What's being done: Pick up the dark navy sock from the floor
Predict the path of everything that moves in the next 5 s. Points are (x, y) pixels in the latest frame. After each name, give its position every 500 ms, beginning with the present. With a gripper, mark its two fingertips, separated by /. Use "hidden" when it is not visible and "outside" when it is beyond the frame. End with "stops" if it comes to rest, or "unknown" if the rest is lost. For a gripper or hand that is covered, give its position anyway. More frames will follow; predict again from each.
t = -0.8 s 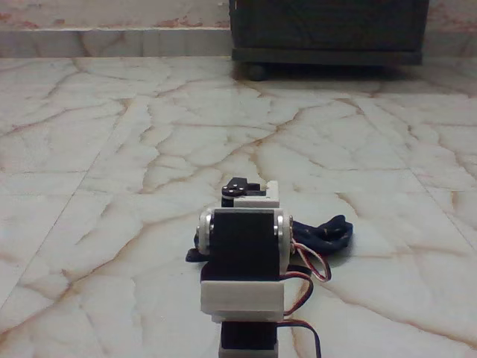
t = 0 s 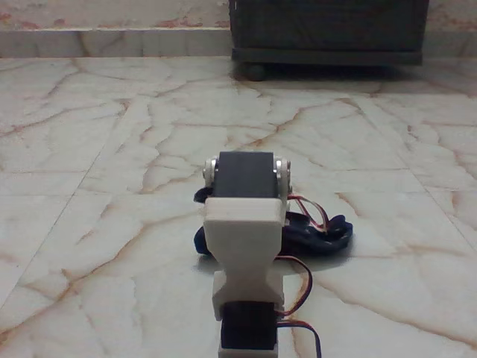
dark navy sock: (274, 236) (274, 236) (274, 236) (274, 237) (275, 239) (276, 241) (279, 236) (291, 234) (298, 235) stops
gripper: (265, 203)/(265, 203) (275, 212)/(275, 212) (264, 245)/(265, 239) (247, 266)/(248, 261) (243, 263)/(243, 263) (249, 273)/(249, 273) (263, 246)/(263, 246) (271, 208)/(271, 208) (263, 193)/(263, 192) (263, 167)/(263, 167) (266, 188)/(266, 188)

